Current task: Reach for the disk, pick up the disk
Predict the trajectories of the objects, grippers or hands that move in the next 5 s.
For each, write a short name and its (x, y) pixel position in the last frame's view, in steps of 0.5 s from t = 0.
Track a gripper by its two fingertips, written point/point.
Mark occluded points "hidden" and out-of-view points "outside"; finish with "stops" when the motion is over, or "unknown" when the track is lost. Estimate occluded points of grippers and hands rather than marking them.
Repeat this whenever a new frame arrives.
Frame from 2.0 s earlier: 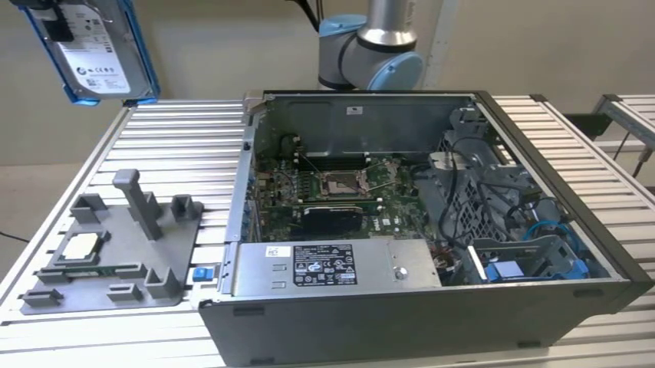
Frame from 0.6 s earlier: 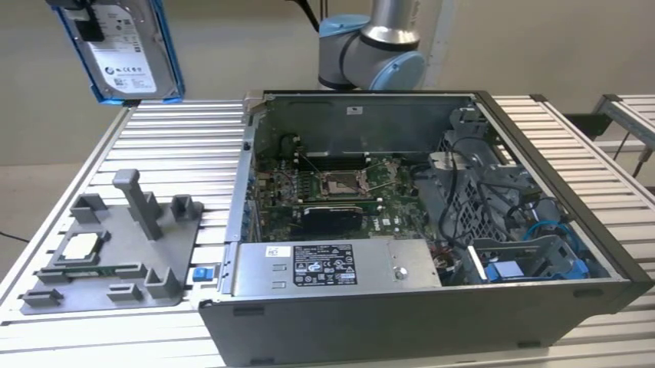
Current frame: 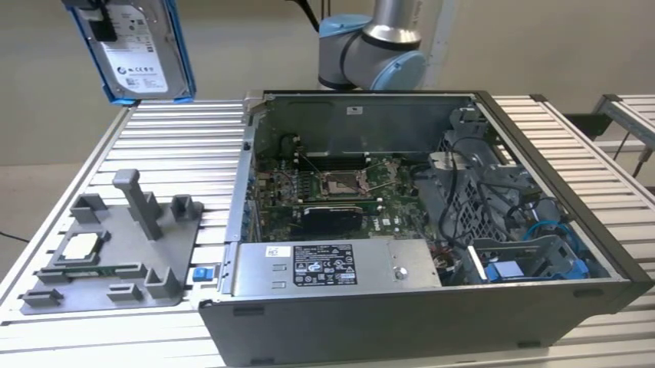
hard disk in blue caddy: (134, 44) (144, 43) (154, 43) (163, 43) (171, 43) (179, 43) (187, 43) (197, 43) (207, 42) (217, 42) (226, 42)
gripper: (112, 37)/(112, 37) (122, 37)/(122, 37) (131, 37)/(131, 37) (140, 37)/(140, 37) (149, 37)/(149, 37) (158, 37)/(158, 37) (168, 37)/(168, 37) (178, 37)/(178, 37) (187, 37)/(187, 37) (197, 37)/(197, 37) (205, 37)/(205, 37)

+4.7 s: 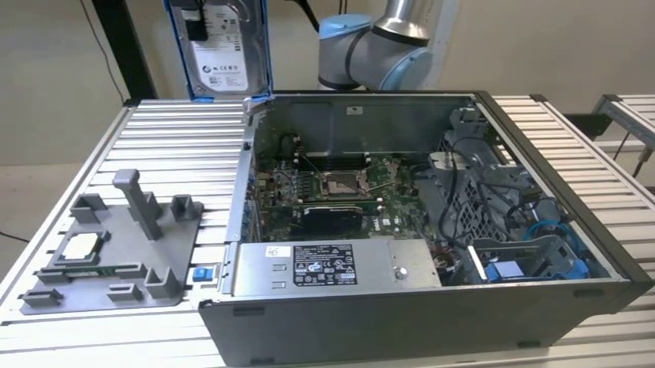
hard disk in blue caddy: (221, 42) (229, 42) (237, 42) (245, 42) (253, 41) (260, 41) (268, 41) (275, 41) (283, 41) (290, 40) (297, 40)
gripper: (201, 37)/(201, 37) (208, 37)/(208, 37) (216, 37)/(216, 37) (223, 37)/(223, 37) (231, 37)/(231, 37) (238, 37)/(238, 37) (246, 37)/(246, 37) (253, 36)/(253, 36) (260, 36)/(260, 36) (267, 36)/(267, 36) (274, 36)/(274, 36)

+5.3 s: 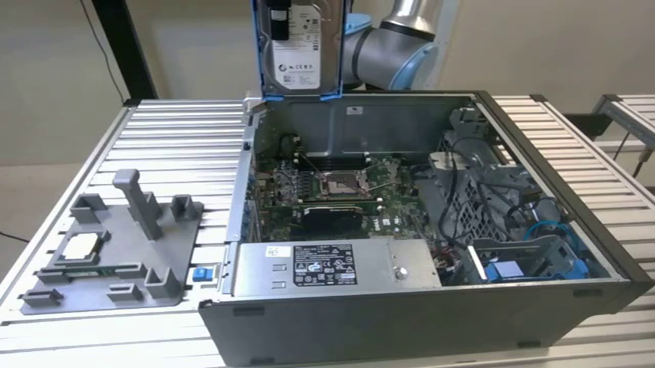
hard disk in blue caddy: (301, 40) (307, 40) (315, 40) (321, 40) (328, 40) (334, 40) (339, 40) stops
gripper: (278, 36)/(278, 36) (285, 36)/(285, 36) (292, 36)/(292, 36) (298, 36)/(298, 36) (305, 36)/(305, 36) (311, 36)/(311, 36) (316, 36)/(316, 36) stops

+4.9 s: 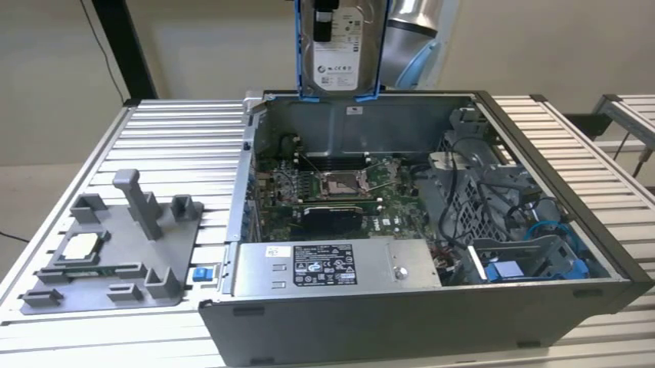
hard disk in blue caddy: (343, 42) (343, 44) (344, 46) (346, 49) (347, 52) (349, 56) (351, 60) (353, 66) (355, 72) (357, 78) (360, 84)
gripper: (319, 38)/(319, 38) (319, 40)/(319, 40) (320, 43)/(320, 43) (321, 46)/(321, 46) (322, 49)/(322, 49) (322, 53)/(322, 53) (324, 58)/(324, 58) (325, 63)/(325, 63) (327, 68)/(327, 68) (329, 74)/(329, 74) (330, 81)/(330, 81)

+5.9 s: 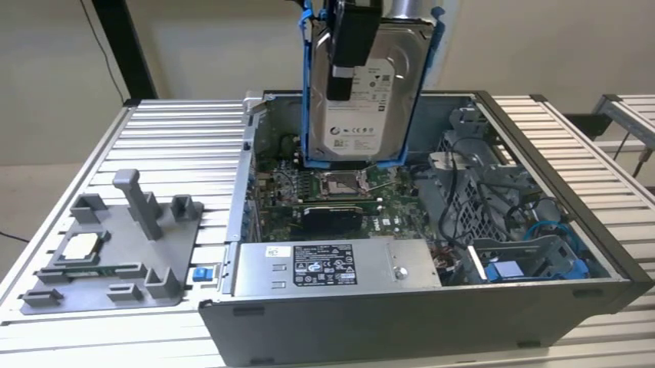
hard disk in blue caddy: (363, 95) (367, 102) (373, 109) (384, 113) (396, 117) (414, 118) (431, 119) (449, 121) (467, 123) (485, 125) (502, 127)
gripper: (334, 93)/(334, 93) (337, 100)/(337, 100) (339, 108)/(339, 108) (345, 115)/(345, 115) (364, 116)/(364, 116) (383, 117)/(383, 117) (402, 118)/(402, 118) (419, 120)/(419, 120) (436, 122)/(436, 122) (452, 124)/(452, 124) (467, 128)/(467, 128)

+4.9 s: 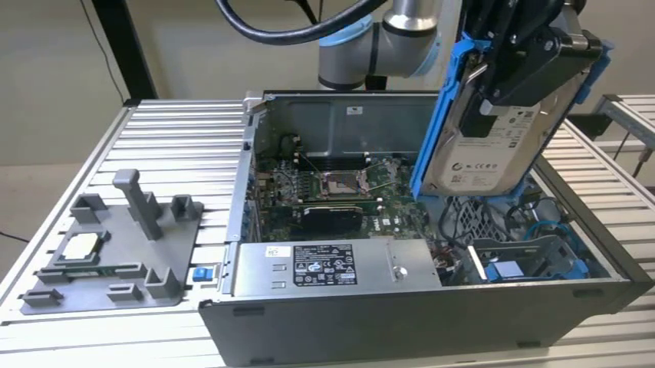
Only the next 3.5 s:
hard disk in blue caddy: (499, 127) (513, 130) (527, 135) (541, 142) (553, 146) (564, 150) (575, 154) (586, 158)
gripper: (464, 127)/(464, 127) (477, 131)/(477, 131) (491, 136)/(491, 136) (504, 143)/(504, 143) (518, 149)/(518, 149) (534, 154)/(534, 154) (550, 158)/(550, 158) (551, 159)/(551, 159)

